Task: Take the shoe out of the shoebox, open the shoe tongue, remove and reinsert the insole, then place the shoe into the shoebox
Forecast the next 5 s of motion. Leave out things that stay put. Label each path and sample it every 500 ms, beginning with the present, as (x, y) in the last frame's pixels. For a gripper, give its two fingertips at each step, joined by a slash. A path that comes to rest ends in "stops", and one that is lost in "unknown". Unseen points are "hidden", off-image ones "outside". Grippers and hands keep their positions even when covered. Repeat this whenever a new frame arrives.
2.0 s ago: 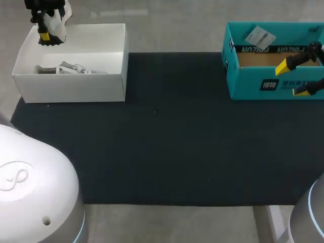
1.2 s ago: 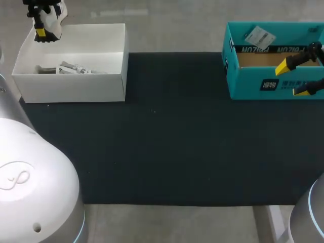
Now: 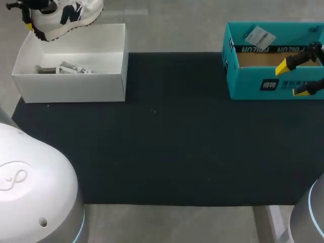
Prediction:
white sneaker with black logo: (66, 16) (70, 21) (68, 28) (67, 34) (74, 44) (77, 53) (79, 55) (81, 57) stops
left gripper: (31, 31)/(34, 29) (28, 30)/(31, 29) (24, 30)/(28, 29) (24, 35)/(28, 34) (33, 45)/(37, 44) (39, 54)/(43, 52) (36, 53)/(48, 53) (33, 52)/(52, 54) (28, 54)/(53, 57) (22, 57)/(47, 61) (19, 62)/(44, 65)

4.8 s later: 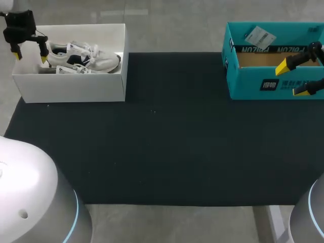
white sneaker with black logo: (74, 79) (74, 79) (74, 79) (74, 79) (74, 79) (73, 76) (72, 72) (71, 69) (68, 54) (69, 41) (69, 41)
left gripper: (19, 60)/(44, 63) (20, 65)/(45, 68) (21, 71)/(47, 73) (26, 74)/(47, 76) (28, 74)/(42, 76) (29, 72)/(40, 74) (30, 70)/(38, 70) (30, 67)/(36, 67) (26, 51)/(31, 51) (25, 38)/(30, 37) (24, 38)/(29, 38)

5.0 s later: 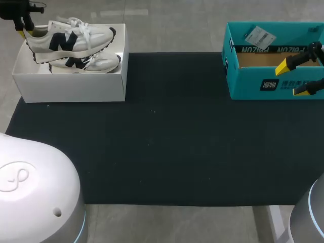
white sneaker with black logo: (69, 41) (72, 42) (74, 43) (92, 56) (117, 76) (146, 91) (173, 104) (187, 114) (188, 133) (193, 139) (195, 141)
left gripper: (24, 38)/(29, 38) (26, 39)/(31, 39) (27, 40)/(32, 39) (43, 53)/(48, 52) (66, 72)/(71, 71) (93, 87)/(98, 86) (120, 100)/(125, 99) (135, 112)/(140, 111) (142, 130)/(147, 129) (148, 139)/(153, 138) (152, 140)/(156, 139)

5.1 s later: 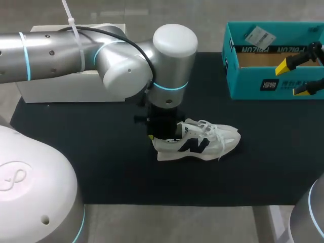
left gripper: (152, 140)/(157, 139) (141, 132)/(153, 124) (129, 125)/(149, 109) (122, 121)/(145, 98) (123, 122)/(141, 96) (129, 127)/(140, 99) (134, 135)/(137, 108) (140, 140)/(141, 114) (152, 146)/(150, 123) (161, 152)/(158, 129) (167, 155)/(164, 132)

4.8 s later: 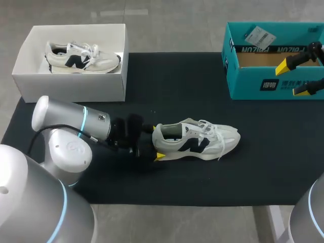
right gripper: (276, 75)/(294, 95) (276, 75)/(294, 95) (276, 75)/(294, 95) (276, 75)/(294, 95) (263, 80)/(282, 98) (246, 85)/(269, 102) (234, 88)/(258, 103) (228, 87)/(254, 100) (228, 87)/(254, 100) (214, 99)/(241, 109) (205, 100)/(234, 110)

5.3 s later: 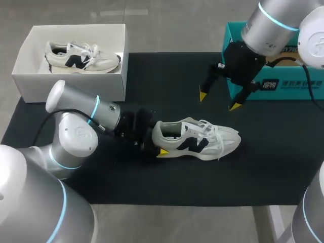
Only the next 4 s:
right gripper: (200, 101)/(229, 110) (190, 117)/(221, 123) (180, 126)/(212, 129) (175, 135)/(205, 133) (182, 135)/(207, 133) (195, 132)/(202, 131) (210, 131)/(212, 131) (225, 133)/(228, 134) (233, 140)/(236, 140)

